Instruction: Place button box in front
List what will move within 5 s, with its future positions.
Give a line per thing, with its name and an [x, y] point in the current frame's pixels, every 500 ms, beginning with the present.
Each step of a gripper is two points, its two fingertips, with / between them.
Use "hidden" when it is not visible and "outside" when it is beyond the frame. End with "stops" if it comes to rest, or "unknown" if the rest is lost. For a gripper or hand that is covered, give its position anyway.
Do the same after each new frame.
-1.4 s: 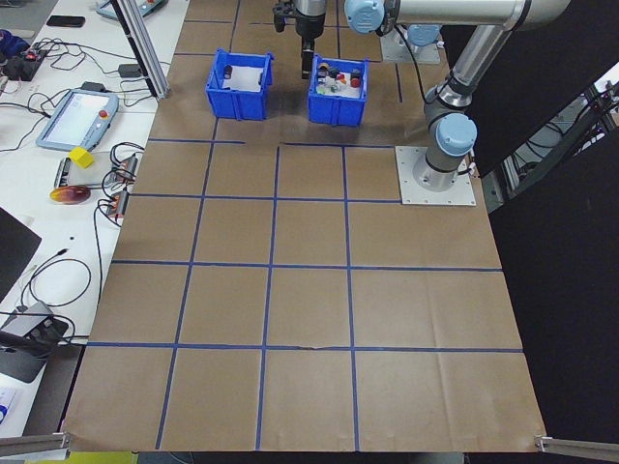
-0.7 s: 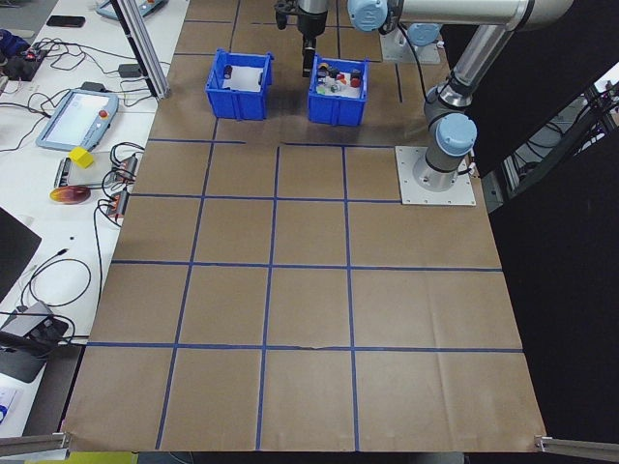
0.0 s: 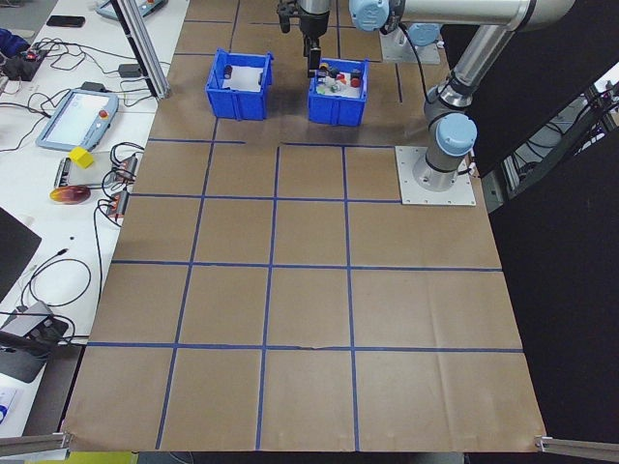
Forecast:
blue bin of buttons: [338, 91] [338, 91] [338, 91] [338, 91] [338, 91] [337, 91] [335, 91] [327, 90] [315, 89] [291, 92] [260, 97]
blue bin with white liner: [239, 85] [239, 85] [239, 85] [239, 85] [239, 85] [239, 85] [239, 85] [233, 75] [225, 58] [226, 35] [232, 9]
robot's left gripper: [311, 76]/[307, 58] [328, 82]/[314, 65] [363, 88]/[339, 79] [379, 86]/[354, 83] [373, 85]/[350, 81] [369, 90]/[356, 88] [357, 90]/[357, 90] [355, 88]/[355, 88] [345, 87]/[344, 87] [327, 94]/[327, 94] [293, 96]/[293, 96]
robot's right gripper: outside outside [278, 23]/[262, 12] [278, 41]/[255, 34] [276, 57]/[252, 54] [272, 76]/[249, 74] [268, 83]/[261, 83] [263, 80]/[262, 80] [253, 62]/[252, 61] [245, 26]/[243, 26] outside

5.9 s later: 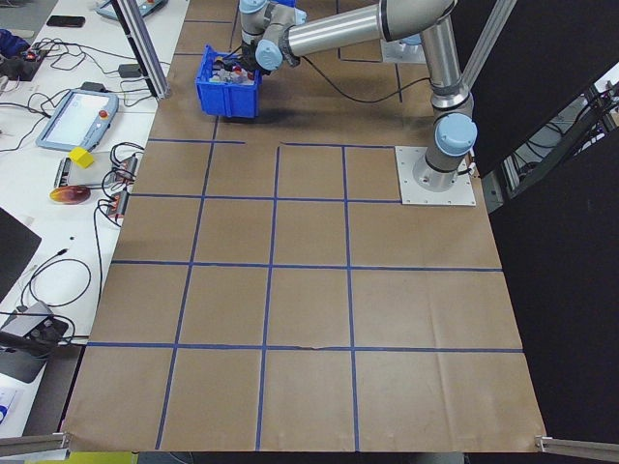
blue bin with white liner: [275, 1] [283, 2] [290, 4] [296, 8] [302, 13] [308, 18] [315, 33] [322, 50] [324, 61] [326, 70] [328, 78]
robot's left gripper: [257, 79]/[256, 79] [263, 77]/[261, 77] [269, 78]/[259, 76] [275, 76]/[254, 73] [282, 67]/[259, 62] [302, 73]/[283, 61] [319, 87]/[315, 68] [328, 90]/[330, 70] [316, 93]/[318, 72] [304, 85]/[308, 68] [304, 84]/[309, 66]
robot's right gripper: outside outside [307, 0]/[305, 0] [315, 2]/[313, 2] [324, 5]/[323, 5] [329, 9]/[327, 9] [335, 22]/[333, 22] [343, 41]/[341, 41] [347, 58]/[345, 58] [347, 65]/[345, 64] [359, 66]/[337, 63]

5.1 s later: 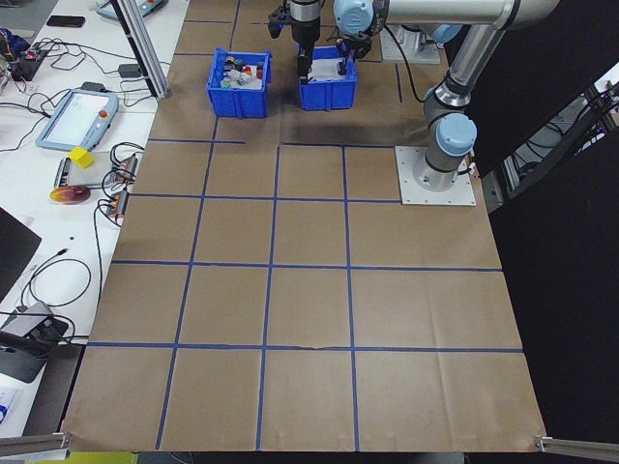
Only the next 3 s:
robot's right gripper: [359, 66]/[337, 63] [356, 55]/[333, 52] [342, 30]/[320, 24] [319, 6]/outside outside stops

